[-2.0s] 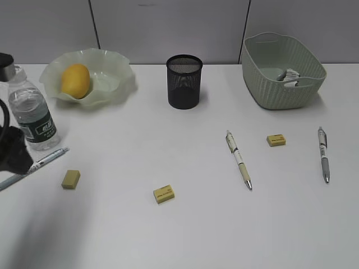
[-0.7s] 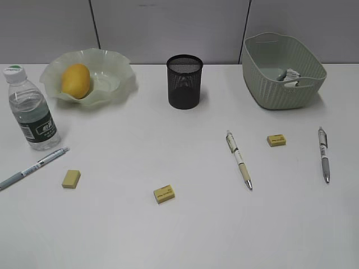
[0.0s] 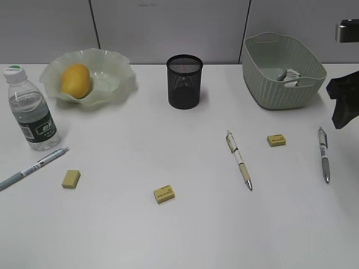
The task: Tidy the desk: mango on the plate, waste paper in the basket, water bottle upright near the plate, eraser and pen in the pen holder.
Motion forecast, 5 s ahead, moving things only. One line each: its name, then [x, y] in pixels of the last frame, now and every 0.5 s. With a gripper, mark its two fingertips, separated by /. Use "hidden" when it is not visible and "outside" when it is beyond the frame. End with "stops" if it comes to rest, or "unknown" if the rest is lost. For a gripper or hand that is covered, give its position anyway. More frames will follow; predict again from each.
grey and white pen: [324, 155] [324, 155] [324, 155] [324, 155] [323, 154] [326, 140] [339, 100] [307, 50] [246, 1] [215, 12] [197, 28]
robot's right gripper: [340, 123]/outside [327, 134]/[358, 137] [313, 151]/[338, 155] [316, 146]/[338, 151] [316, 154]/[334, 157] [324, 152]/[331, 152] [343, 121]/[350, 121] [312, 17]/[318, 18] outside outside [186, 29]/[191, 29]

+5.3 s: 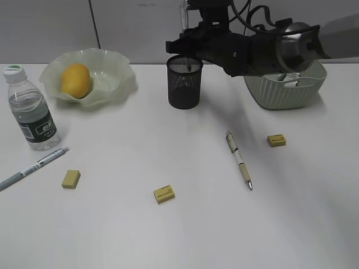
grey and white pen: [186, 38] [181, 76] stops
robot's left gripper: outside outside outside outside outside outside outside outside outside [1, 160]/[15, 179] [17, 156]/[28, 173]
robot's right gripper: [183, 39]/[190, 38] [174, 38]/[198, 35] [177, 69]/[200, 64] [220, 108]/[242, 97] [248, 113]/[273, 100] [297, 101]/[330, 87] outside outside stops

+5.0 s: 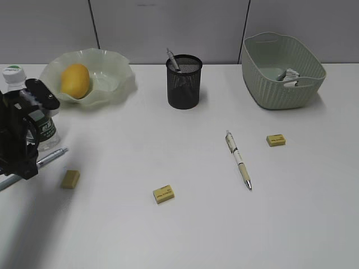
light blue pen: [31, 170] [31, 170] [31, 171] [35, 176] [45, 163] [64, 90] [94, 11] hidden [167, 5] [178, 29] [183, 46]
robot's left gripper: [17, 156]/[28, 173] [26, 163]/[34, 178] [28, 167]/[34, 179] [32, 172]/[34, 176] [44, 173]/[46, 176] [69, 89]/[72, 92] outside outside [166, 5]/[170, 5] [179, 34]/[183, 33] [181, 46]/[190, 45]

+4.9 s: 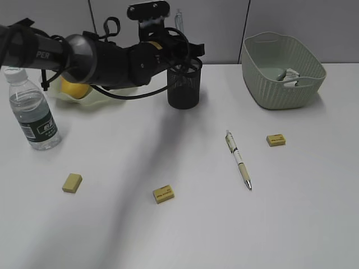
light blue pen: [182, 44] [185, 60] [187, 73] stops
robot's left gripper: [182, 46]/[188, 45] [180, 32]/[197, 31] [163, 12]/[182, 19] [86, 60]/[98, 66] [42, 75]/[54, 82] outside outside stops
robot's right gripper: outside outside outside outside outside outside outside outside [287, 162]/[318, 151] [245, 149]/[271, 144] [234, 148]/[256, 144]

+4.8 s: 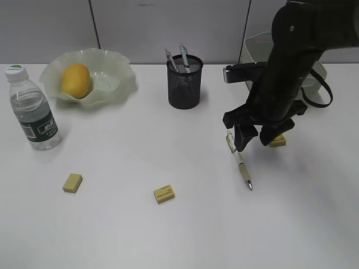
beige pen: [239, 160] [239, 160] [239, 160] [239, 160] [239, 158] [221, 89] [196, 3] [185, 39] [182, 45] [181, 51] [182, 68]
robot's right gripper: [240, 146]/[263, 141] [234, 157]/[254, 153] [230, 153]/[246, 150] [231, 156]/[245, 154] [235, 157]/[240, 156] [221, 99]/[226, 99] outside [180, 38]/[185, 38] [180, 43]/[185, 43] [179, 49]/[184, 49] [175, 63]/[192, 60]

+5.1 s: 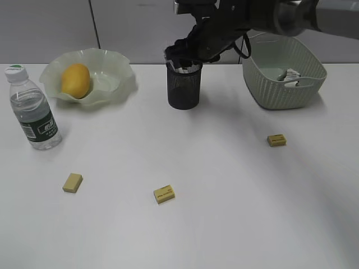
robot's left gripper: outside outside outside outside outside outside outside [5, 132]/[35, 141] [41, 161]/[70, 170] [55, 175]/[79, 182] [66, 180]/[84, 185]
robot's right gripper: [176, 63]/[193, 60] [196, 50]/[216, 45] [220, 42]/[243, 37] [274, 10]/[303, 6] outside outside stops

